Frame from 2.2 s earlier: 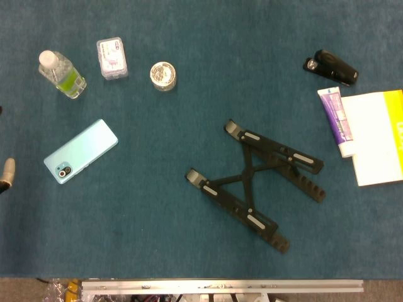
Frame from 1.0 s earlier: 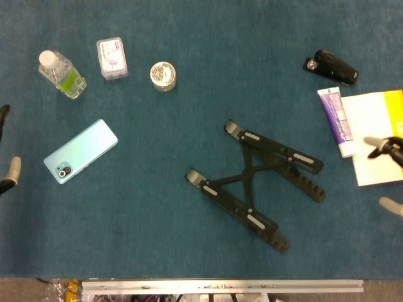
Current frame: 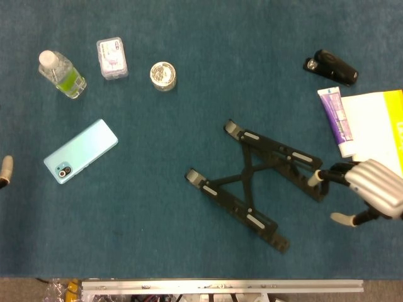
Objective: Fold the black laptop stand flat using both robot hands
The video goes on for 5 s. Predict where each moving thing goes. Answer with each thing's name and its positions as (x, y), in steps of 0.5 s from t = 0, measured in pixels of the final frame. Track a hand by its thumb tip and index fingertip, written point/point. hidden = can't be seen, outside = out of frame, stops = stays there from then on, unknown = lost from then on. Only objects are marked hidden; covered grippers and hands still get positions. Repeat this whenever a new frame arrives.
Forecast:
black laptop stand: (251, 179) (249, 176) (245, 173) (242, 170) (240, 169) stops
right robot hand: (332, 216)/(310, 184) (299, 201)/(276, 170) (271, 184)/(250, 153) (249, 169)/(229, 138) (242, 161)/(223, 130) (245, 162)/(226, 132) (261, 177)/(242, 146) (254, 174)/(236, 145) (251, 170)/(234, 141) (251, 186)/(230, 154) (240, 222)/(214, 190)

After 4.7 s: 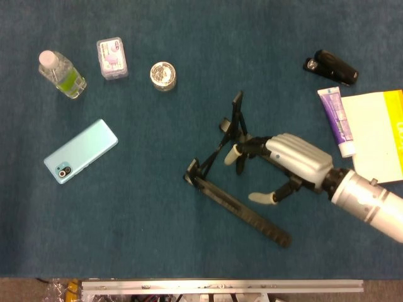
right robot hand: (250, 196)/(227, 162) (234, 240)/(205, 209) (216, 241)/(189, 212) (210, 231)/(187, 203) (208, 223)/(189, 199) (233, 209)/(214, 182) (259, 180)/(242, 151) (254, 165)/(240, 137) (252, 156)/(239, 129) (275, 143)/(261, 110) (288, 129)/(277, 81)

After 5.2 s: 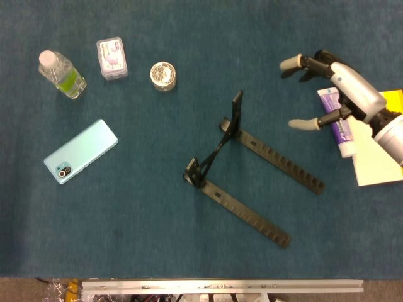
black laptop stand: (240, 167) (240, 167) (242, 169) (249, 177) (253, 181) stops
left robot hand: outside outside outside (1, 156)/(0, 105) (4, 156)/(0, 105) (28, 161)/(29, 111) (76, 181)/(93, 134) (108, 192)/(133, 148) (118, 190)/(145, 148) (98, 180)/(121, 134) (92, 181)/(113, 134)
right robot hand: (290, 123)/(281, 66) (250, 129)/(238, 70) (253, 143)/(237, 86) (278, 156)/(261, 97) (291, 174)/(267, 116) (298, 179)/(271, 124) (310, 168)/(285, 112) (310, 174)/(281, 123) (299, 191)/(261, 149) (274, 189)/(230, 149) (268, 185)/(225, 147)

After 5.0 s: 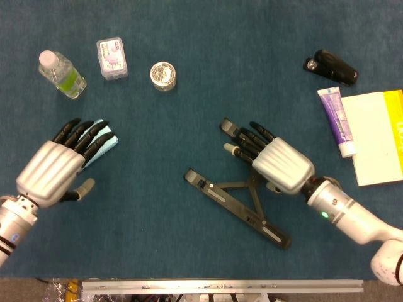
black laptop stand: (254, 182) (249, 179) (241, 174) (227, 160) stops
left robot hand: (92, 181)/(113, 134) (87, 179)/(108, 132) (83, 177)/(103, 130) (83, 177)/(103, 130) (122, 189)/(148, 146) (156, 193)/(187, 156) (168, 190)/(199, 155) (173, 188)/(204, 153) (177, 186)/(207, 152) (184, 187)/(212, 152) (190, 185)/(217, 150)
right robot hand: (268, 185)/(225, 147) (258, 180)/(216, 141) (247, 174)/(207, 133) (231, 158)/(195, 112) (244, 155)/(220, 101) (260, 151)/(243, 98) (259, 154)/(241, 104) (257, 157)/(238, 108) (257, 160)/(239, 111) (257, 162)/(238, 113) (255, 163)/(237, 115)

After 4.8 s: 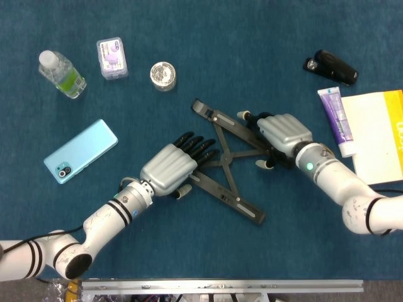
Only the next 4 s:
black laptop stand: (227, 160) (226, 161) (225, 162) (223, 164) (220, 166) (217, 167) stops
left robot hand: (190, 186)/(217, 152) (191, 183)/(218, 147) (192, 179)/(218, 143) (193, 177)/(219, 139) (194, 175)/(220, 137) (193, 172)/(218, 134) (182, 163)/(206, 123) (149, 145)/(166, 102) (109, 127)/(117, 79)
right robot hand: (256, 162)/(238, 114) (254, 165)/(234, 116) (250, 169)/(229, 121) (245, 176)/(223, 128) (238, 182)/(215, 132) (236, 185)/(213, 134) (245, 175)/(222, 123) (267, 157)/(248, 102) (293, 140)/(278, 80)

